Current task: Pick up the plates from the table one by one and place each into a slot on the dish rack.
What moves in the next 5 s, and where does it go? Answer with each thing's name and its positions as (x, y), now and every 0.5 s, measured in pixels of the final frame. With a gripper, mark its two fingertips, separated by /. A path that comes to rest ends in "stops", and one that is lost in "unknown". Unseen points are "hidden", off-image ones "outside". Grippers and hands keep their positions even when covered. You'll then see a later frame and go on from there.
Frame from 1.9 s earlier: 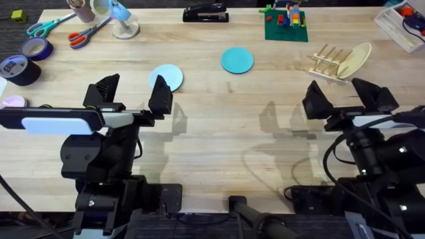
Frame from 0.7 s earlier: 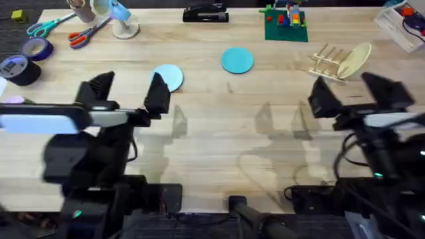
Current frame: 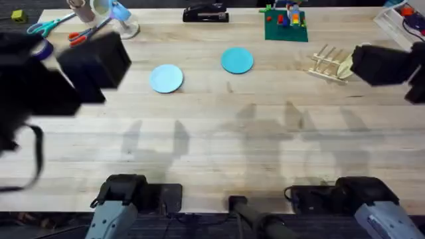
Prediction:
robot's left gripper: (39, 32)/(107, 31) (71, 7)/(128, 4) (93, 13)/(142, 9) (120, 11)/(120, 11) outside (207, 21)/(207, 21) (221, 40)/(221, 40) (223, 49)/(223, 49) (230, 47)/(230, 47) (228, 47)/(228, 47) (227, 57)/(227, 57)
robot's right gripper: (361, 48)/(415, 45) (349, 37)/(398, 35) (346, 28)/(393, 26) stops

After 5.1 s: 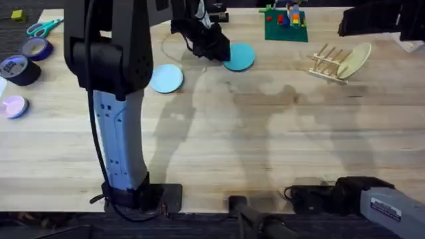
robot's left gripper: (228, 57)/(228, 57) (228, 57)/(228, 57) (228, 55)/(228, 55) (226, 47)/(226, 47) (225, 48)/(225, 48) (224, 53)/(224, 53) stops
robot's right gripper: (345, 29)/(393, 28) (345, 30)/(391, 30) (341, 33)/(387, 32) (342, 33)/(387, 32) (342, 33)/(387, 32) (341, 33)/(387, 32) (316, 38)/(351, 44) (267, 42)/(291, 54) (233, 54)/(254, 64) (234, 47)/(252, 57) (244, 50)/(244, 51)

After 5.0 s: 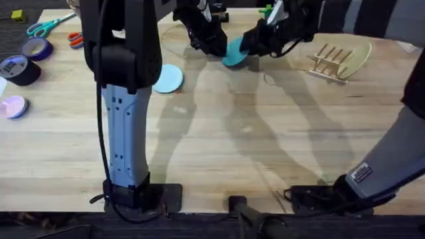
teal plate: (236, 50) (237, 51) (247, 49) (279, 38) (324, 33) (361, 39) (380, 43) (385, 45) (380, 46) (377, 46) (377, 49)
robot's left gripper: (223, 53)/(223, 53) (212, 55)/(212, 55) (202, 48)/(202, 48) (188, 30)/(188, 30) (161, 52)/(161, 52) (143, 63)/(143, 63) (119, 60)/(165, 64) stops
robot's right gripper: (244, 50)/(244, 51) (243, 51)/(243, 51) (250, 53)/(250, 53) (284, 37)/(284, 37) (340, 31)/(340, 31) (377, 46)/(377, 46) (402, 42)/(402, 42) (401, 43)/(401, 43) (398, 43)/(398, 43) (394, 41)/(394, 41) (391, 45)/(391, 45)

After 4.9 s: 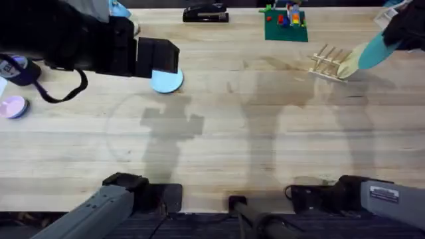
teal plate: (380, 48) (368, 54) (365, 54) (362, 54) (362, 55) (356, 57) (353, 57) (348, 61) (346, 63) (345, 60) (346, 59)
robot's right gripper: (395, 43)/(395, 43) (381, 48)/(381, 48) (374, 46)/(374, 46) (371, 48)/(371, 48) (374, 48)/(374, 48) (368, 50)/(368, 50) (362, 51)/(362, 51) (357, 54)/(358, 54) (354, 55)/(360, 56) (355, 53)/(363, 55) (378, 36)/(401, 42)

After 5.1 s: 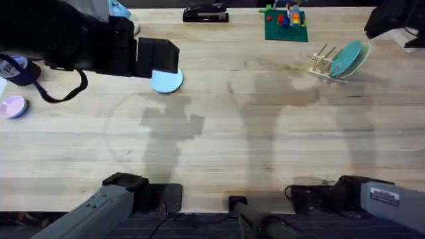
robot's left gripper: (119, 60)/(165, 63) (119, 60)/(165, 63) (142, 61)/(142, 61) (141, 62)/(142, 62) (143, 65)/(143, 65) (149, 65)/(149, 65) (149, 65)/(149, 65) (150, 69)/(150, 69) (148, 67)/(148, 67) stops
robot's right gripper: (376, 35)/(409, 43) (337, 35)/(384, 40) (283, 31)/(323, 29) (278, 34)/(316, 32) stops

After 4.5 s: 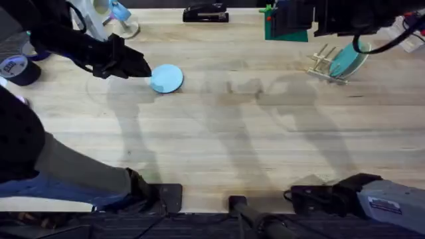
robot's left gripper: (148, 72)/(148, 72) (147, 70)/(147, 70) (149, 72)/(149, 72) (152, 80)/(152, 80) stops
robot's right gripper: (278, 33)/(316, 32) (278, 33)/(316, 32) (277, 33)/(316, 32) (277, 33)/(316, 32) (276, 31)/(314, 30) (235, 32)/(265, 37) (195, 51)/(220, 59) (170, 64)/(196, 73) (164, 64)/(189, 73) (162, 67)/(185, 76) (172, 74)/(175, 75)

